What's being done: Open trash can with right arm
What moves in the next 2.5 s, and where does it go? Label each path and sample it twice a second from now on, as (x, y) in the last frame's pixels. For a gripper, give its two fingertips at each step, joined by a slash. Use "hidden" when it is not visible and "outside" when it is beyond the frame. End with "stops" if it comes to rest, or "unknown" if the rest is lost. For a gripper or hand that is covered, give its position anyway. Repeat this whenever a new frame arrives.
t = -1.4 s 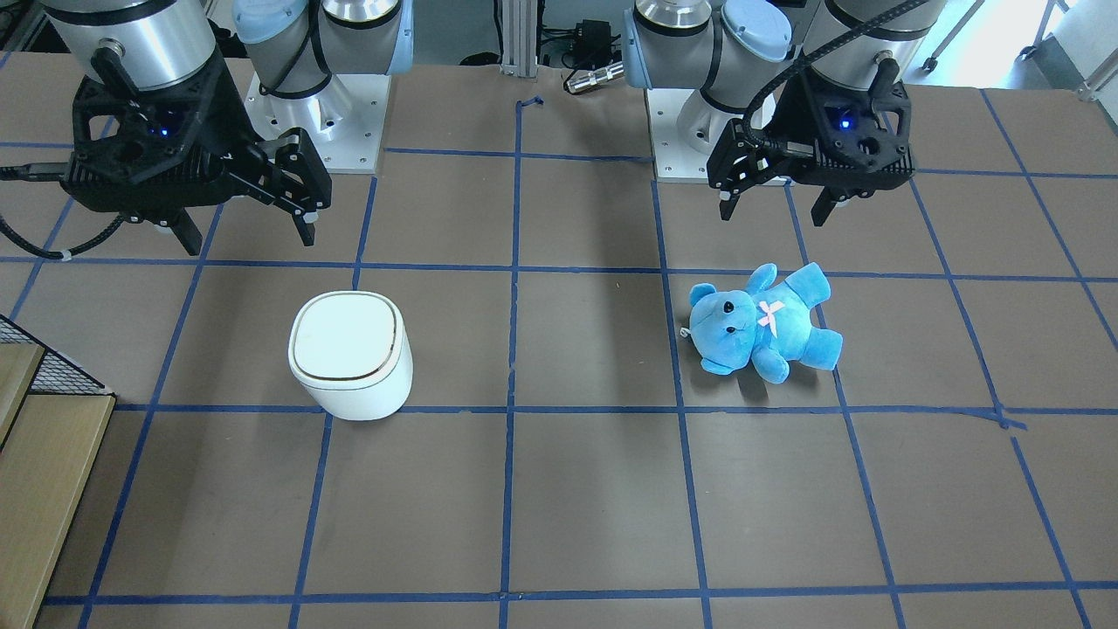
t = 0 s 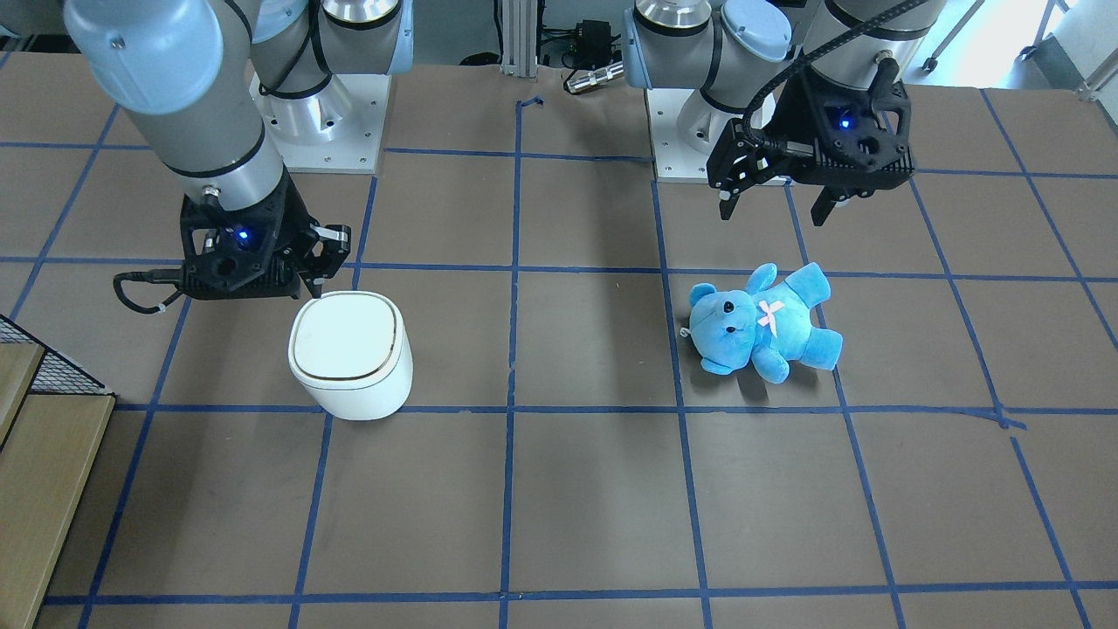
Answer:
robot's right gripper: (319, 288)/(288, 289) (326, 319)/(326, 319) (333, 329)/(333, 329) (328, 333)/(314, 333) (325, 308)/(248, 309) (320, 274)/(225, 274)

